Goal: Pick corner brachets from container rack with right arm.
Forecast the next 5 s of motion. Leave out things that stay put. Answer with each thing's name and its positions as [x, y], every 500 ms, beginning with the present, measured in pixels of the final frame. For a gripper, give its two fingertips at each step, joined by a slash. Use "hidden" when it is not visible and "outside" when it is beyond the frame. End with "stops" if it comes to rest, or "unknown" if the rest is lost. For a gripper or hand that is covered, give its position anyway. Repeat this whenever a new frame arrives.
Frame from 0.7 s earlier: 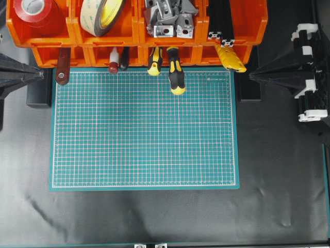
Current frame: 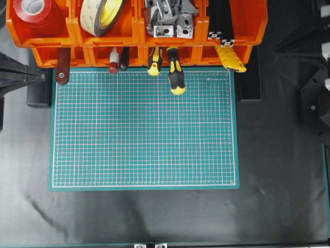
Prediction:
silver corner bracket: [164, 9] [164, 9] [164, 9] [163, 9] [163, 9] [161, 10] [158, 10] [156, 10] [155, 9] [154, 4] [179, 49]
robot's left gripper: [44, 70]/[43, 75] [44, 70]/[43, 75] [43, 70]/[43, 75] [42, 71]/[42, 75] [42, 70]/[41, 75] [42, 70]/[41, 75] [42, 70]/[41, 75] [42, 70]/[41, 75] [42, 70]/[41, 75] [41, 70]/[40, 75] [35, 72]/[34, 77]
robot's right gripper: [276, 51]/[276, 44] [230, 13]/[230, 6] [180, 11]/outside [165, 11]/outside [164, 20]/outside [160, 23]/outside [166, 18]/outside [168, 11]/outside [168, 9]/outside [168, 5]/outside [176, 23]/outside

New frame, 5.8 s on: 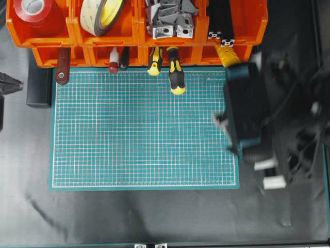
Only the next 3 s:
silver corner bracket: [220, 121] [190, 130] [159, 139] [148, 141] [148, 143] [155, 148] [155, 149]
robot's left gripper: [19, 79]/[18, 84] [13, 77]/[12, 82] [8, 75]/[8, 80] stops
robot's right gripper: [227, 150]/[221, 118] [194, 191]/[186, 167] [167, 163]/[159, 144] [151, 158]/[143, 138] [153, 165]/[140, 134] [153, 166]/[141, 135] [162, 173]/[153, 136]

